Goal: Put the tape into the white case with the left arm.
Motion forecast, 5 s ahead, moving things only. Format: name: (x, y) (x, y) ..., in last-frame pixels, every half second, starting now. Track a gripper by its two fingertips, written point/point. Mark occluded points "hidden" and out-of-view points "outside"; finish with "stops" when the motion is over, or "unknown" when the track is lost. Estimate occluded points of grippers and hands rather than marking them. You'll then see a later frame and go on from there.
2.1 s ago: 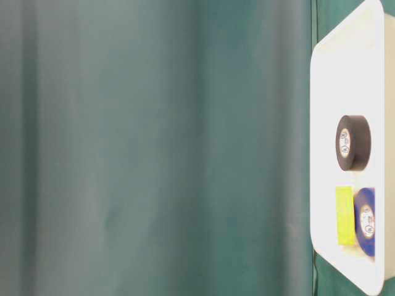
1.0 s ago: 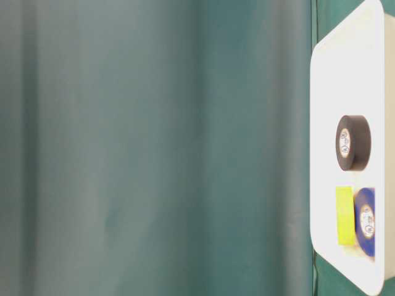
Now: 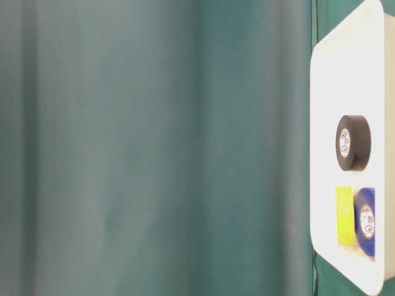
robot's left gripper: outside (355, 264)/outside (383, 137)/outside outside outside outside outside outside outside outside (336, 105)/(346, 106)

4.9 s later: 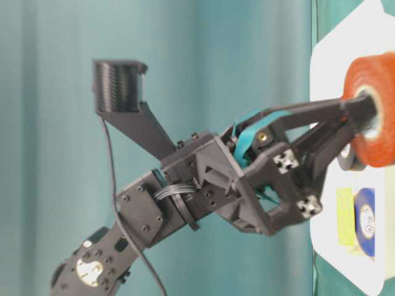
red tape roll: (380, 110) (337, 132) (332, 147) (357, 139) (373, 134) stops
robot's left gripper: (346, 99)/(359, 100) (315, 127)/(323, 126) (313, 143)/(321, 141) (314, 146)/(335, 140) (308, 158)/(337, 152) (279, 208)/(304, 214) (260, 279)/outside outside outside outside outside

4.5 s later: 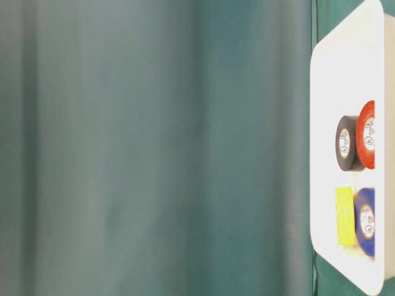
teal tape roll: hidden hidden hidden hidden hidden hidden hidden hidden (391, 292) (376, 258) (352, 203)
robot's left gripper: outside outside outside outside outside outside outside outside outside outside (359, 213)/(369, 219)

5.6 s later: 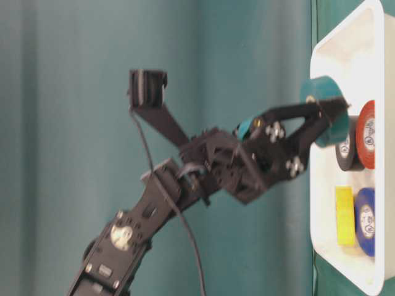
teal tape roll: (325, 112) (318, 78) (340, 74) (363, 71) (372, 70) stops
robot's left gripper: (328, 96)/(336, 94) (321, 65)/(329, 60) (319, 68)/(336, 57) (315, 91)/(342, 77) (287, 162)/(309, 161) (274, 242)/(294, 257) outside outside outside outside outside

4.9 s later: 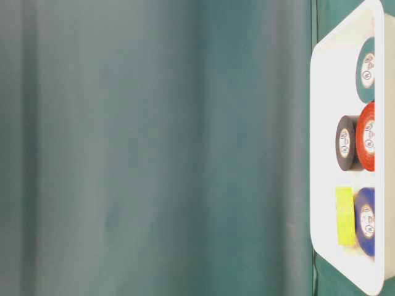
white tape roll: hidden hidden hidden hidden hidden hidden hidden hidden hidden (381, 229) (349, 173)
robot's left gripper: outside outside outside outside outside outside outside outside outside outside (315, 146)/(326, 150)

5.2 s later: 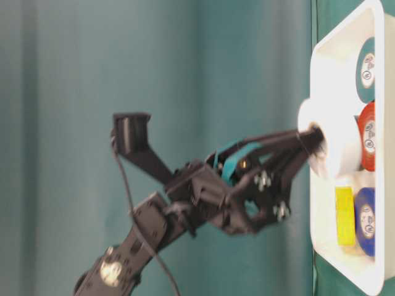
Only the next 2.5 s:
white tape roll: (330, 138) (306, 110) (328, 106) (346, 89) stops
robot's left gripper: (303, 125)/(312, 126) (288, 107)/(295, 105) (285, 109)/(308, 103) (279, 139)/(303, 136) (265, 189)/(288, 195) (254, 261)/(271, 281)

